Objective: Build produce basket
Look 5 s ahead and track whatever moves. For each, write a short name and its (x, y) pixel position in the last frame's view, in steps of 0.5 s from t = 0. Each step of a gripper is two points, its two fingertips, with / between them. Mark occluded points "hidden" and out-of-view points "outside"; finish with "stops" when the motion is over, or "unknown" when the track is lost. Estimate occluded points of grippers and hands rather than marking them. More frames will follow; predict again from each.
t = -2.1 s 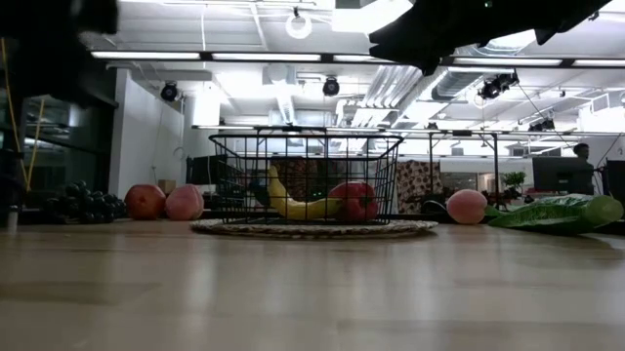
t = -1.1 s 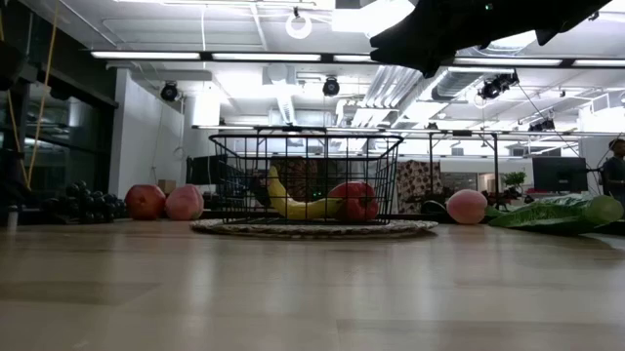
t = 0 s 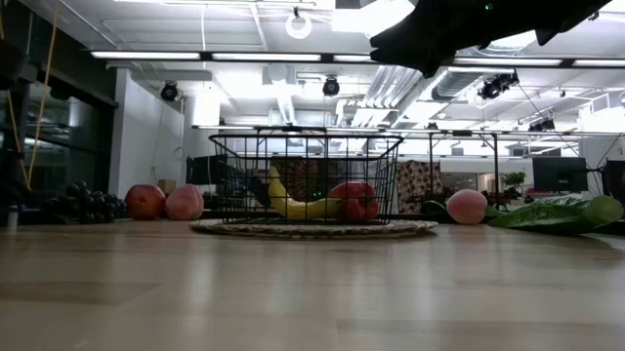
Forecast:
yellow mango: hidden (21, 136) (197, 57) (234, 46) (270, 35) (270, 35) (270, 35) (273, 36) (276, 36) (288, 35) (317, 32)
robot's left gripper: outside (53, 104)/(53, 103) (206, 37)/(206, 37) (261, 44)/(261, 44) (256, 24)/(256, 24) (256, 24)/(256, 24) (255, 25)/(255, 25) (261, 26)/(261, 26) (261, 26)/(261, 25) (259, 38)/(261, 33) (227, 26)/(229, 10)
robot's right gripper: (371, 44)/(371, 56) (371, 44)/(371, 56) (371, 45)/(371, 58) (372, 47)/(371, 59) (368, 43)/(368, 55) (334, 32)/(336, 45) (296, 16)/(299, 34) (289, 19)/(293, 37) (290, 24)/(293, 35) (294, 31)/(294, 32) (344, 34)/(344, 35)

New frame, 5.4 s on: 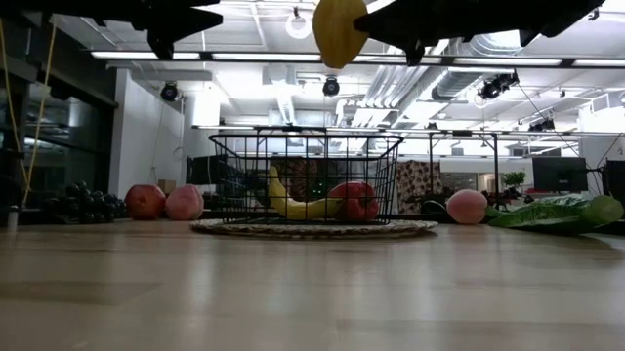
yellow mango: (341, 29) (337, 80) (333, 130) (329, 158) (324, 184) (322, 199) stops
robot's left gripper: (225, 21)/(225, 5) (225, 21)/(226, 5) (225, 22)/(226, 6) (224, 23)/(226, 8) (224, 23)/(226, 8) (224, 25)/(226, 10) (224, 24)/(226, 9) (224, 22)/(226, 7) (224, 22)/(226, 7) (226, 16)/(225, 0) (239, 32)/(239, 12)
robot's right gripper: (355, 26)/(355, 27) (351, 49)/(351, 49) (339, 124)/(339, 124) (331, 155)/(332, 155) (328, 156)/(335, 156) (328, 129)/(341, 127) (374, 26)/(373, 42) (376, 28)/(375, 43) stops

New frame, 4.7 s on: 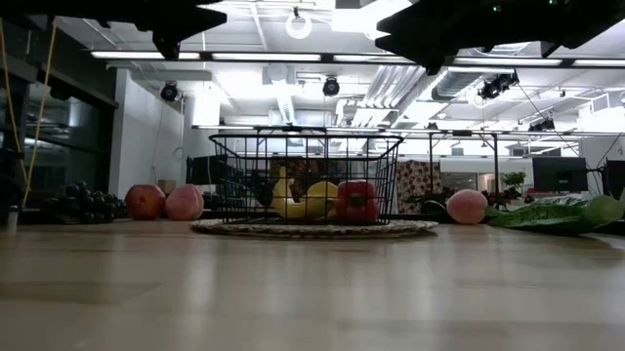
yellow lemon: hidden hidden hidden hidden hidden hidden hidden hidden (67, 112) (123, 83) (179, 54)
robot's left gripper: (230, 22)/(230, 6) (241, 40)/(241, 15) (238, 55)/(236, 21) (86, 130)/(64, 94) outside outside outside outside (127, 125)/(109, 120) outside (246, 34)/(246, 21)

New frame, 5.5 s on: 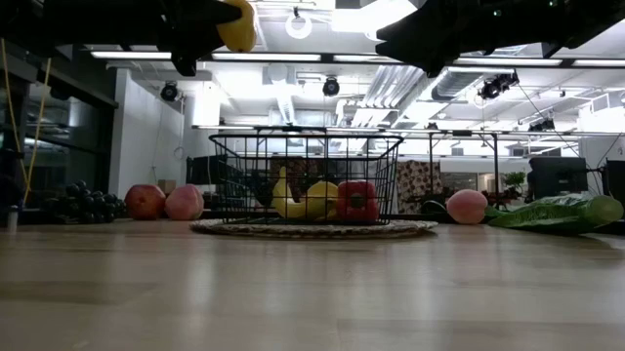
yellow lemon: (235, 24) (246, 72) (257, 119) (254, 157) (248, 193) (247, 200) stops
robot's left gripper: (246, 33)/(246, 20) (248, 58)/(256, 48) (257, 122)/(270, 120) (250, 129)/(268, 127) (263, 99)/(282, 91) (223, 26)/(225, 5) (209, 21)/outside stops
robot's right gripper: (376, 35)/(375, 49) (375, 39)/(376, 52) (376, 42)/(376, 54) (376, 42)/(376, 54) (376, 42)/(376, 54) (375, 35)/(376, 48) (377, 55)/(383, 65) (421, 128)/(437, 131) (440, 163)/(466, 164) (446, 179)/(476, 180) (444, 192)/(471, 185)

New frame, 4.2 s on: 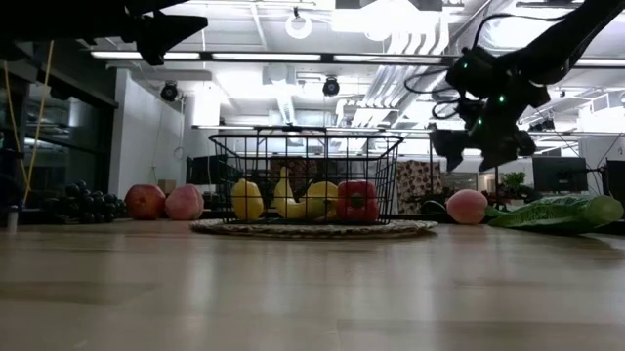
pink peach with leaf: (467, 207) (467, 207) (467, 207) (467, 207) (467, 207) (467, 207) (468, 207) (469, 207) (455, 163) (423, 114) (400, 78)
robot's right gripper: (448, 171)/(477, 171) (445, 186)/(474, 184) (446, 190)/(471, 180) (451, 193)/(477, 186) (450, 194)/(478, 192) (449, 207)/(478, 206) (452, 208)/(478, 207) (454, 203)/(476, 202) (435, 154)/(452, 158) (422, 120)/(433, 134) (399, 36)/(396, 59)

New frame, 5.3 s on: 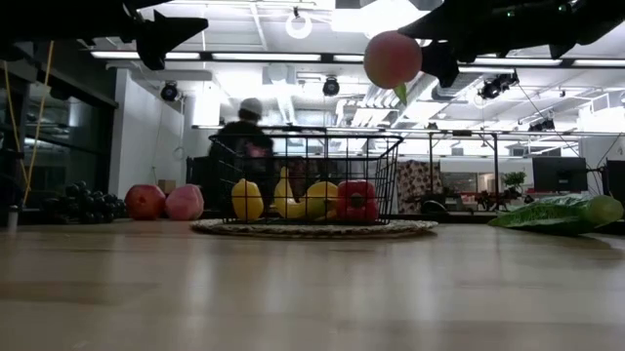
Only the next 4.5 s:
pink peach with leaf: (393, 59) (381, 57) (351, 57) (283, 101) (272, 139) (270, 148) (272, 152) (277, 167) (280, 188) (281, 197)
robot's right gripper: (398, 34)/(393, 57) (397, 32)/(393, 56) (356, 35)/(358, 56) (282, 80)/(293, 98) (266, 120)/(282, 131) (264, 125)/(279, 139) (268, 136)/(283, 148) (269, 139)/(284, 151) (265, 136)/(288, 152) (311, 91)/(329, 109)

